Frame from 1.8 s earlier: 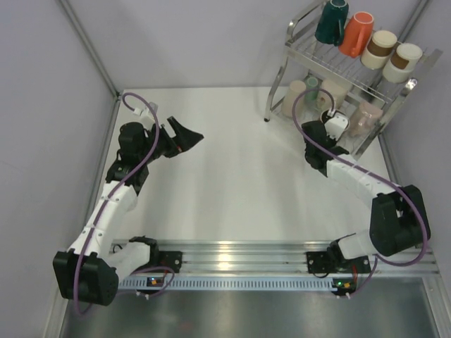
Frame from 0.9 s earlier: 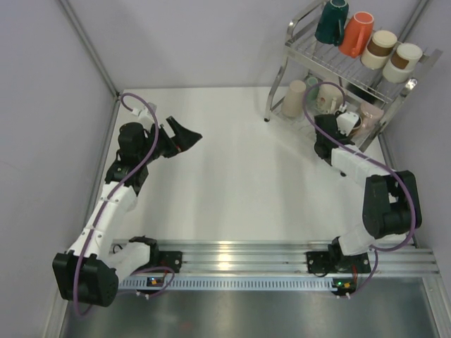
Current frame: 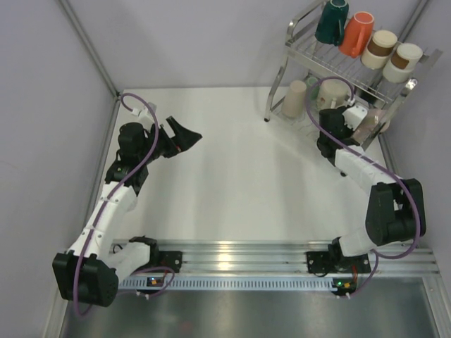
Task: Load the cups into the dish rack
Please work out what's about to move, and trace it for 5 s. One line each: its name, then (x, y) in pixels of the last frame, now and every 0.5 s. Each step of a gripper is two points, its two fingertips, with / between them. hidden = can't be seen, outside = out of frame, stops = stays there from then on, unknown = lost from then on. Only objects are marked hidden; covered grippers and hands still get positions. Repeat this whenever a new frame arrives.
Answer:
pale pink mug: (370, 123) (370, 123) (370, 123) (370, 123) (370, 123) (370, 123) (370, 123) (370, 123) (370, 123) (366, 122) (362, 117)
robot's right gripper: (338, 133)/(343, 136) (336, 129)/(341, 131) (336, 137)/(340, 138) (347, 153)/(347, 153) (377, 162)/(377, 162) (379, 148)/(379, 148) (378, 137)/(378, 137) (384, 133)/(384, 133) (380, 140)/(380, 140) (377, 130)/(377, 130) (374, 118)/(374, 118)

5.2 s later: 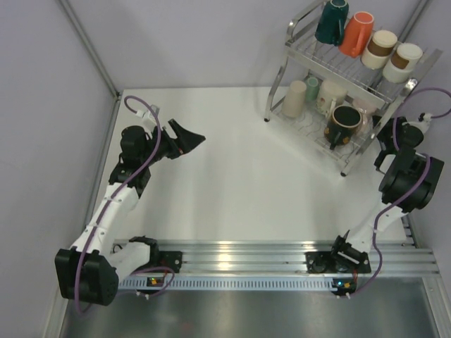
clear glass cup: (128, 200) (128, 200) (128, 200) (128, 200) (128, 200) (128, 200) (132, 194) (136, 189) (140, 183) (190, 154) (222, 134)
robot's left gripper: (191, 143)/(204, 137) (190, 143)/(204, 137) (188, 143)/(202, 136) (169, 146)/(186, 134) (140, 164)/(156, 145) (125, 182)/(139, 162) (119, 191)/(131, 174) (127, 198)/(132, 192) (148, 178)/(149, 177) (197, 135)/(197, 135) (222, 131)/(222, 130)
robot's right gripper: (373, 117)/(373, 117) (374, 111)/(374, 111) (371, 118)/(371, 118) (386, 124)/(386, 124) (405, 141)/(406, 144) (338, 128)/(344, 131) (303, 138)/(310, 139) (308, 137)/(317, 136) (288, 137)/(300, 136) (253, 145)/(268, 141) (230, 137)/(242, 132)

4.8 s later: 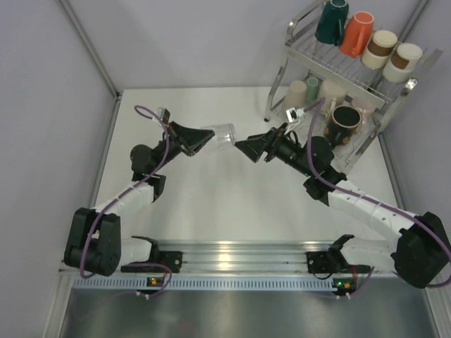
clear glass cup: (219, 137) (227, 131) (232, 130) (239, 130) (249, 135) hidden hidden hidden hidden hidden hidden
robot's left gripper: (214, 131)/(213, 131) (221, 125)/(220, 124) (225, 123)/(225, 122) (233, 122)/(232, 121) (240, 128)/(232, 119) (238, 156)/(234, 141) (225, 143)/(230, 138) (202, 141)/(217, 140) (201, 143)/(218, 143) stops
robot's right gripper: (236, 142)/(248, 137) (230, 129)/(242, 125) (238, 128)/(252, 127) (237, 126)/(249, 124) (244, 133)/(253, 131) (280, 118)/(298, 120) (296, 116)/(314, 119) (301, 112)/(318, 115) (304, 114)/(321, 117) stops

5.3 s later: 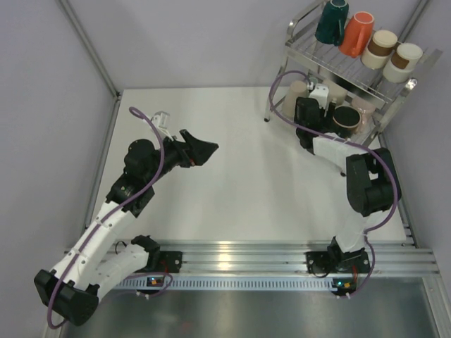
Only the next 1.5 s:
robot's left gripper: (200, 146)/(217, 145) (198, 143)/(215, 141) (188, 137)/(209, 135) (183, 129)/(205, 131)
robot's right gripper: (306, 114)/(326, 117) (307, 108)/(328, 112) (282, 128)/(307, 127) (279, 135)/(302, 130)

